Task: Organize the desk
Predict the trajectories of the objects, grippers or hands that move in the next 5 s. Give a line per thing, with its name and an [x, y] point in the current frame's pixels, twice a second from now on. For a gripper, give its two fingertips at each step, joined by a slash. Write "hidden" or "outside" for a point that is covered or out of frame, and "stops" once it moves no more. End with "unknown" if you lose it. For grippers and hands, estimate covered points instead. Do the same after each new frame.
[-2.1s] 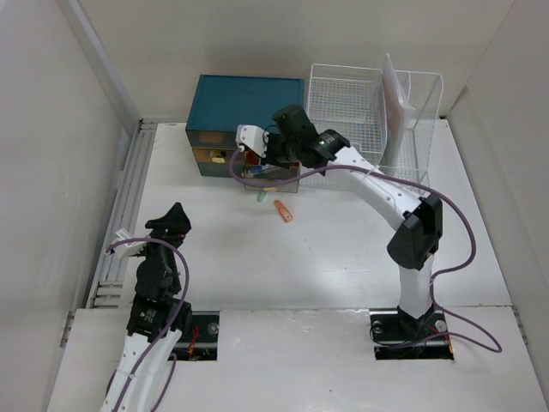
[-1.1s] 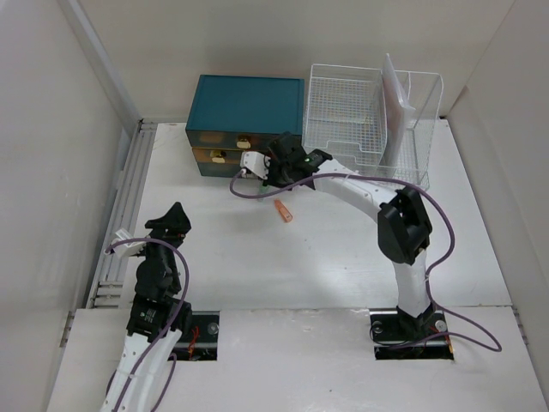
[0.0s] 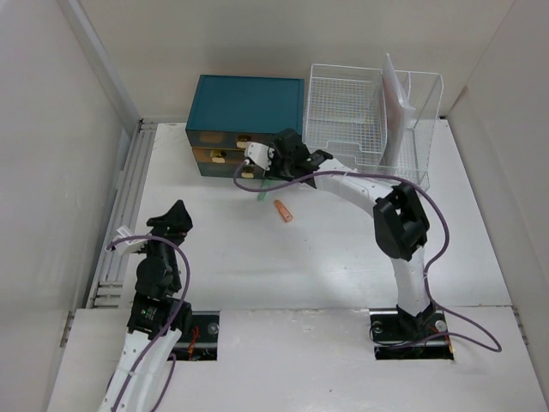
orange highlighter: [283, 211] [283, 211] [283, 211] [283, 211] [283, 211] [287, 216] [297, 229] stops
green highlighter: [263, 191] [263, 191] hidden hidden hidden hidden hidden [297, 215] stops
robot's left gripper: [161, 219]/[179, 200] [162, 218]/[180, 200] [163, 218]/[181, 200] [163, 218]/[181, 200] [164, 218]/[182, 200] [163, 217]/[181, 200] [171, 212]/[190, 195] [195, 204]/[216, 192] [231, 193]/[241, 185] [249, 198]/[255, 187] [244, 187]/[250, 176]
robot's right gripper: [279, 169]/[279, 169] [268, 182]/[268, 182] [259, 190]/[259, 190] [257, 185]/[257, 185] [258, 188]/[258, 188] [272, 197]/[272, 197] [288, 214]/[288, 214] [273, 195]/[281, 167] [303, 157]/[306, 150] [308, 160]/[311, 152] [304, 165]/[307, 158]

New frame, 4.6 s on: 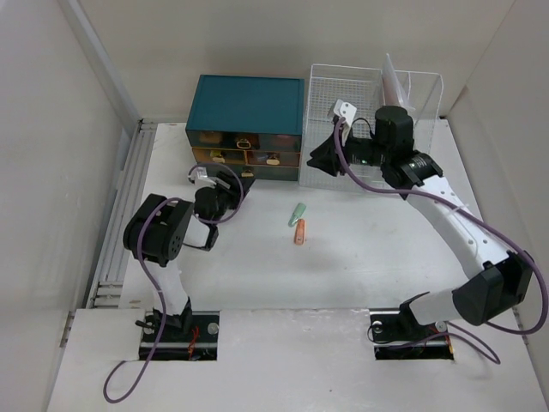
wide translucent drawer: [249, 172] [249, 172] [249, 172] [249, 172] [249, 172] [248, 173] [248, 176] [247, 181] [247, 185] [246, 188] [245, 190]
robot's left gripper: [247, 188]/[254, 177] [243, 187]/[248, 175] [242, 182]/[246, 170] [242, 177]/[245, 169] [244, 174]/[245, 169] [244, 175]/[246, 170] [244, 182]/[245, 176] [243, 188]/[244, 182] [242, 197]/[243, 192] [241, 201]/[243, 196] [241, 204]/[243, 199]
robot's right gripper: [307, 161]/[309, 154] [304, 165]/[307, 158] [303, 166]/[305, 161] [303, 178]/[306, 164] [310, 206]/[307, 191] [307, 208]/[299, 195] [303, 216]/[292, 205] [302, 215]/[294, 208] [299, 214]/[296, 211] [299, 224]/[297, 222] [300, 229]/[295, 225]

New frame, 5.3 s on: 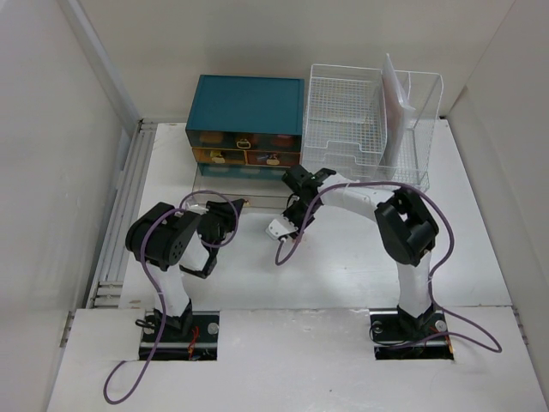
robot's left gripper: [241, 205]/[243, 200] [241, 209]/[243, 203] [243, 212]/[245, 207] [243, 215]/[245, 209] [245, 219]/[248, 214] [246, 224]/[252, 206] [241, 217]/[250, 202] [223, 206]/[240, 193] [218, 211]/[240, 200] [218, 213]/[240, 202] [219, 218]/[243, 207]
robot's right gripper: [294, 231]/[289, 227] [290, 228]/[282, 220] [289, 228]/[284, 223] [281, 231]/[276, 227] [269, 204]/[265, 197] [270, 199]/[265, 183] [281, 194]/[274, 179] [305, 237]/[294, 227] [308, 243]/[297, 234] [301, 237]/[296, 233] [290, 230]/[285, 224]

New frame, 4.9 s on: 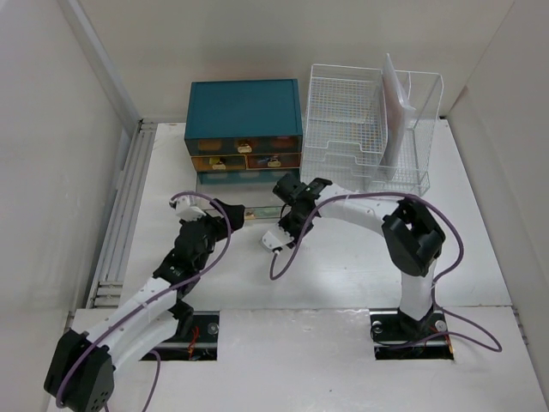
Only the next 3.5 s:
green highlighter: [268, 211] hidden [268, 211] [267, 203] [267, 192] [267, 180] [267, 175] [267, 175]
wide translucent drawer: [249, 199] [249, 199] [249, 199] [248, 191] [248, 184] [249, 177] stops
robot's left gripper: [219, 216]/[242, 205] [221, 217]/[245, 206] [231, 219]/[240, 215] [237, 205]/[240, 204] [238, 184]/[241, 183] [240, 175]/[243, 174] [225, 191]/[248, 179] [211, 184]/[239, 177]
robot's right gripper: [295, 236]/[290, 231] [280, 208]/[276, 201] [271, 200]/[266, 182] [269, 155]/[269, 153] [290, 166]/[291, 164] [311, 182]/[311, 181] [317, 191]/[333, 161] [339, 148]/[371, 128]

